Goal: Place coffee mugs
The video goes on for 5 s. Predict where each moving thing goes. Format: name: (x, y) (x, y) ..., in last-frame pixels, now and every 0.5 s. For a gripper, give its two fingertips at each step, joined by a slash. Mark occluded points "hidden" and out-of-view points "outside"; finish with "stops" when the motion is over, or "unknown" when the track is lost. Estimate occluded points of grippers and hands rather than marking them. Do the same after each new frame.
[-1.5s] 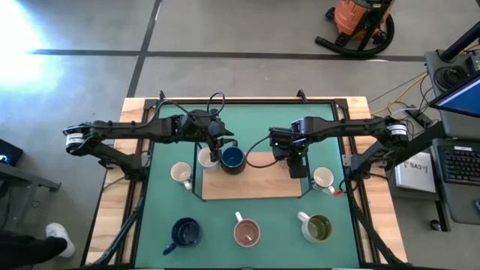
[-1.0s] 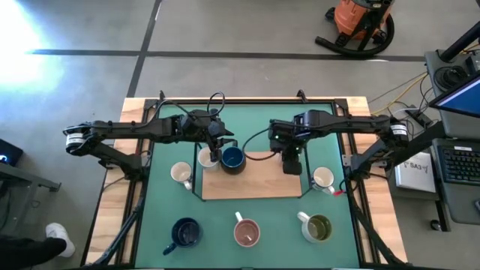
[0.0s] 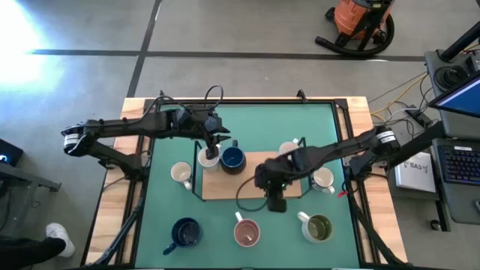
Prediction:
white mug with pink interior: (246, 232) (246, 232) (246, 232) (246, 232) (248, 234) (251, 235) (257, 215) (261, 194) (263, 186) (263, 180) (264, 180)
robot's left gripper: (230, 132)/(231, 136) (220, 133)/(221, 136) stops
robot's right gripper: (263, 196)/(263, 192) (257, 214)/(258, 211) (252, 223)/(254, 216) (252, 224)/(254, 219) (252, 222)/(253, 221) (255, 225)/(255, 225) (261, 196)/(261, 196) (263, 179)/(263, 179) (267, 170)/(267, 170) (266, 170)/(268, 168) (266, 168)/(267, 163)

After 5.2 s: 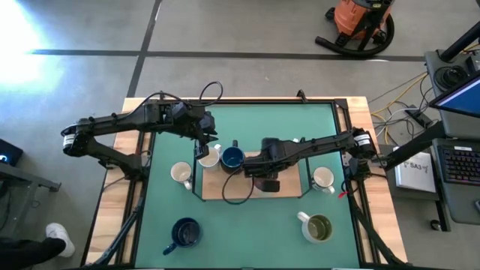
white mug with pink interior: (264, 180) (264, 180) (263, 180) (263, 180) (262, 173) (261, 166) (261, 159) stops
robot's left gripper: (217, 134)/(218, 138) (217, 134)/(218, 138) (217, 135)/(217, 138) (217, 135)/(217, 138) (217, 135)/(217, 138) (217, 135)/(217, 138) (216, 135)/(216, 139) (213, 137)/(213, 140) (181, 150)/(183, 152) (171, 164)/(174, 167) (178, 166)/(180, 168)
robot's right gripper: (265, 169)/(265, 163) (258, 172)/(258, 166) (257, 172)/(257, 169) (259, 170)/(259, 169) (260, 153)/(260, 152) (260, 145)/(260, 145) (261, 147)/(261, 144) (267, 146)/(268, 141) (270, 146)/(271, 142) (275, 148)/(276, 143) (282, 150)/(283, 145)

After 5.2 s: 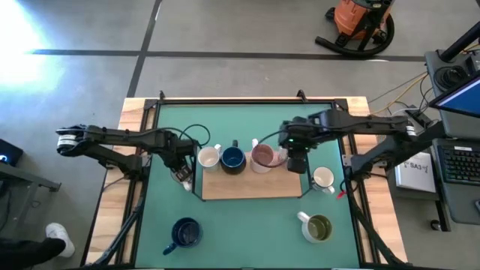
small white patterned mug: (182, 173) (181, 169) (179, 154) (190, 150) (197, 163) (204, 177) (209, 188) stops
robot's left gripper: (179, 167)/(180, 168) (178, 161)/(178, 162) (174, 141)/(174, 141) (184, 137)/(184, 137) (202, 161)/(202, 161) (210, 171)/(210, 171) (213, 176)/(213, 177) (213, 178)/(213, 179) (213, 177)/(213, 178) (213, 173)/(213, 176) (214, 171)/(214, 177)
robot's right gripper: (286, 153)/(287, 148) (291, 160)/(292, 156) (300, 162)/(301, 159) stops

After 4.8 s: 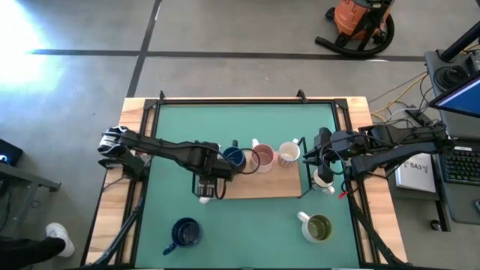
navy blue mug: (185, 233) (185, 233) (185, 233) (185, 233) (185, 233) (185, 234) (185, 234) (187, 238) (200, 242) (216, 238) (227, 232)
robot's left gripper: (213, 171)/(213, 176) (217, 173)/(216, 179) (226, 180)/(225, 186) (231, 196)/(229, 202) (199, 218)/(199, 225) (181, 217)/(184, 222) (177, 220)/(180, 224) (182, 226)/(182, 226) (198, 230)/(198, 230) (212, 224)/(212, 224) (225, 219)/(225, 219)

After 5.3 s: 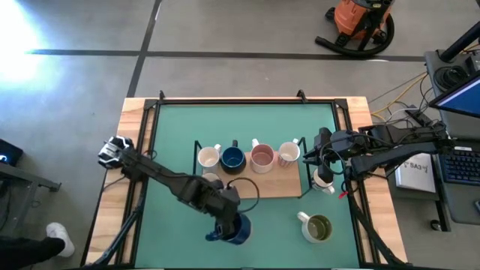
navy blue mug: (233, 229) (243, 211) (245, 202) (243, 197) (240, 191) (238, 187) stops
robot's left gripper: (232, 213)/(232, 213) (242, 196)/(242, 196) (243, 189)/(243, 189) (238, 182)/(238, 183) (236, 177)/(236, 179) (234, 174)/(235, 176) (239, 177)/(240, 178) (245, 190)/(246, 194) (246, 200)/(247, 206) (244, 200)/(245, 205) (245, 200)/(245, 201)

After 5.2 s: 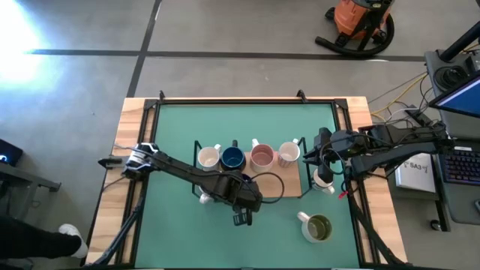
robot's left gripper: (245, 200)/(245, 200) (241, 197)/(242, 197) (242, 196)/(242, 197) (241, 197)/(242, 201) (244, 198)/(245, 203) (251, 204)/(251, 209) (246, 204)/(246, 209) (243, 200)/(243, 205) (248, 203)/(248, 208) (247, 206)/(248, 211) (251, 195)/(252, 199)

